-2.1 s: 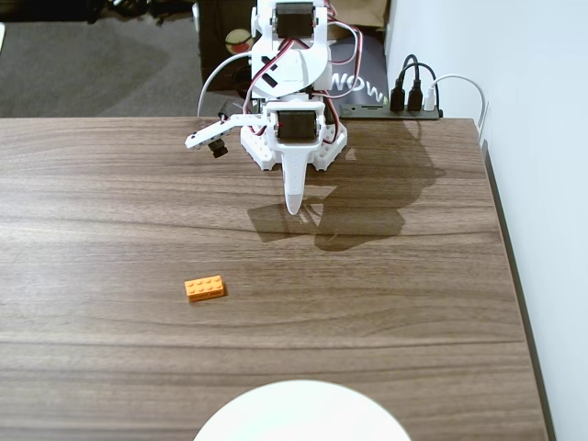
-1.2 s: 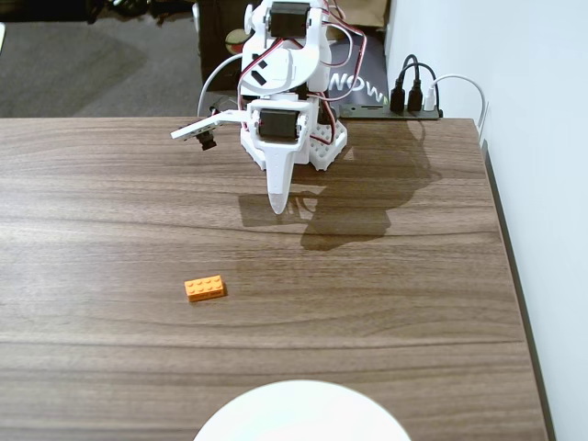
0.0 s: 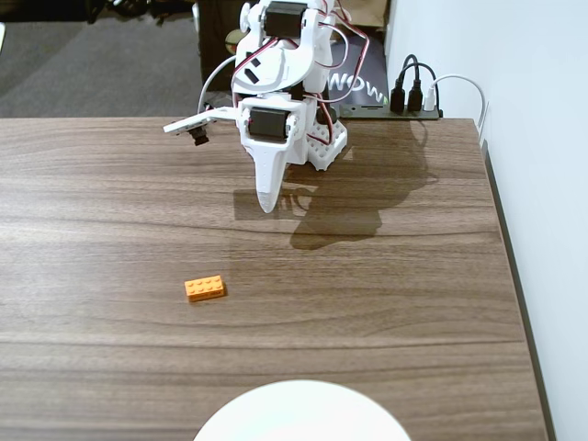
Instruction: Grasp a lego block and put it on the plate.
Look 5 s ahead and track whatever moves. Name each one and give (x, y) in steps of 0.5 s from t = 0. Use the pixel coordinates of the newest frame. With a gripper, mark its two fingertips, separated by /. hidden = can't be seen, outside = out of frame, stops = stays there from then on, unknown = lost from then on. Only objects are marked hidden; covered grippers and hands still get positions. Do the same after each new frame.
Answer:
gripper: (267, 211)/(267, 211) (252, 214)/(252, 215) (233, 214)/(233, 214) (219, 216)/(219, 216) (204, 234)/(204, 234) (197, 254)/(197, 254) (197, 277)/(197, 277) (198, 283)/(198, 283) (190, 270)/(190, 270) (192, 254)/(192, 254) (174, 249)/(175, 251)

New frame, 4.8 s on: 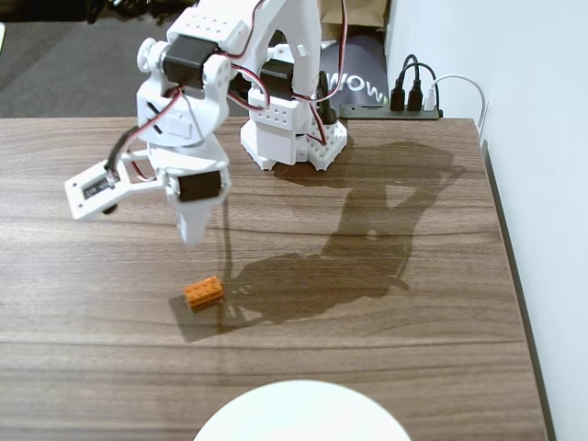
orange lego block: (203, 292) (203, 292) (203, 292) (203, 292) (203, 292) (203, 292) (203, 292) (202, 289) (199, 282) (217, 293) (257, 338)
gripper: (190, 246)/(190, 247) (174, 265)/(175, 269) (186, 266)/(187, 269) (192, 263)/(212, 296) (194, 268)/(220, 300) (192, 281)/(219, 312) (199, 289)/(219, 311) (199, 290)/(206, 298) (194, 278)/(203, 283) (203, 296)/(216, 299) (252, 357)/(267, 358)

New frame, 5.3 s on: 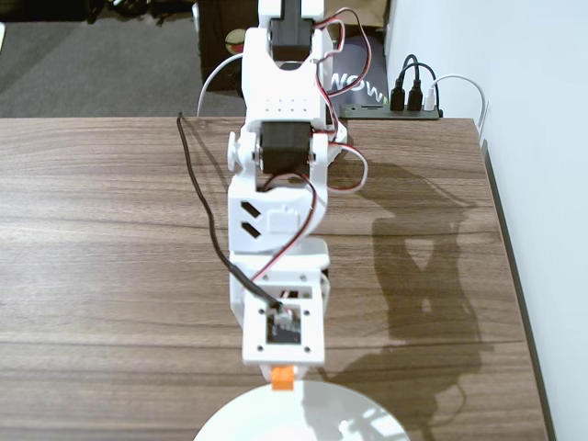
orange lego block: (283, 373) (291, 405) (297, 434) (302, 437) stops
gripper: (274, 380)/(289, 381) (283, 417)/(297, 417) (287, 430)/(317, 430) (288, 410)/(338, 413) (279, 329)/(289, 330) (279, 220)/(279, 220) (287, 128)/(287, 128) (289, 154)/(289, 154) (290, 191)/(290, 191) (289, 212)/(289, 212) (289, 212)/(289, 212)

